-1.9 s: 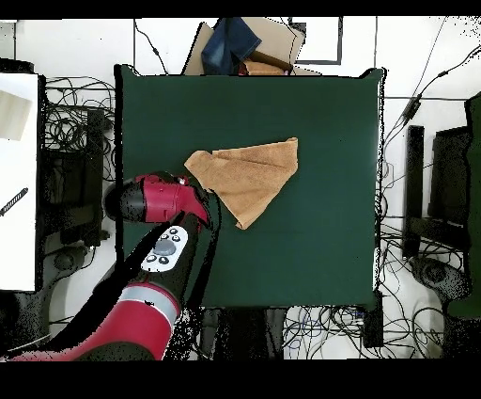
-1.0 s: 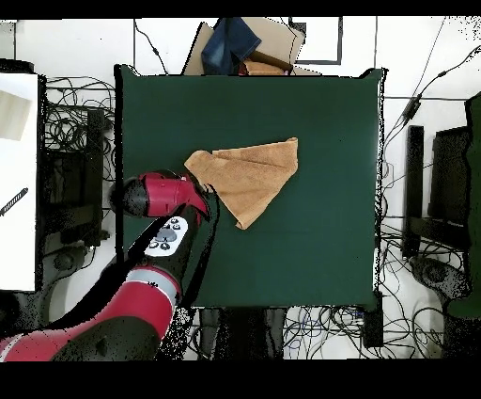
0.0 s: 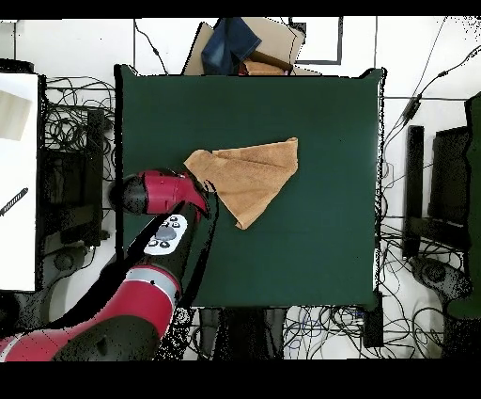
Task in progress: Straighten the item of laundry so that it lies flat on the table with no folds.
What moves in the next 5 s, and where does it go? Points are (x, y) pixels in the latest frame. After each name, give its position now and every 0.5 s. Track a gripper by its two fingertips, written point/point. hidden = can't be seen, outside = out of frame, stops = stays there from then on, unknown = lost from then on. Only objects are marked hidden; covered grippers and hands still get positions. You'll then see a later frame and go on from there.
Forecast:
gripper: (177, 175)/(190, 175) (173, 170)/(186, 170) (170, 163)/(183, 163) (169, 164)/(182, 164) (167, 159)/(181, 160) (171, 164)/(185, 165) (177, 169)/(190, 170) stops

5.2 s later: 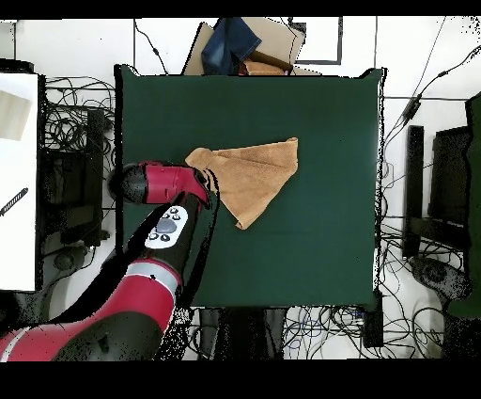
gripper: (178, 170)/(191, 170) (183, 163)/(183, 163) (179, 163)/(179, 163) (167, 164)/(180, 165) (168, 164)/(181, 165) (169, 164)/(182, 164) (168, 166)/(181, 167) (166, 166)/(180, 167) (164, 161)/(177, 162) (169, 157)/(182, 158) (174, 158)/(187, 159)

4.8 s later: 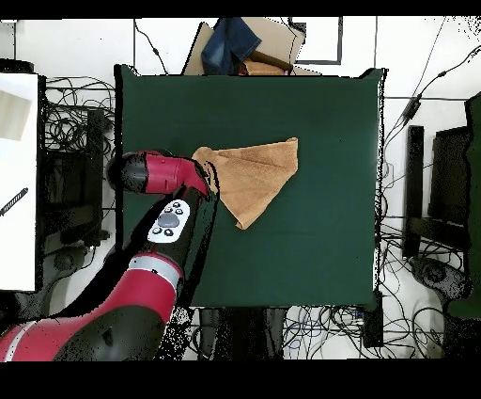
gripper: (174, 158)/(187, 159) (174, 158)/(187, 159) (171, 154)/(185, 156) (168, 149)/(182, 151) (168, 148)/(182, 150) (170, 148)/(184, 149) (171, 148)/(184, 149) (171, 147)/(184, 149) (170, 146)/(184, 147) (173, 145)/(187, 147) (174, 145)/(188, 146)

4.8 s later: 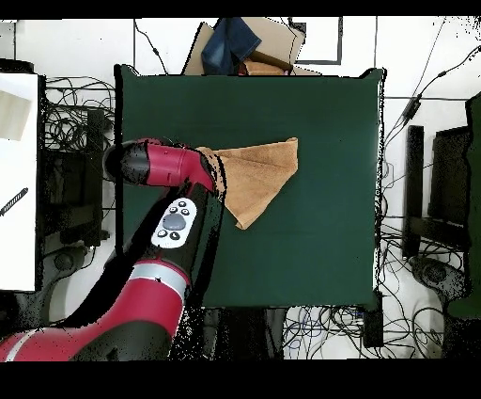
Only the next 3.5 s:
gripper: (174, 145)/(188, 146) (174, 145)/(188, 146) (175, 144)/(189, 146) (184, 144)/(197, 147) (185, 146)/(198, 149) (184, 148)/(198, 150) stops

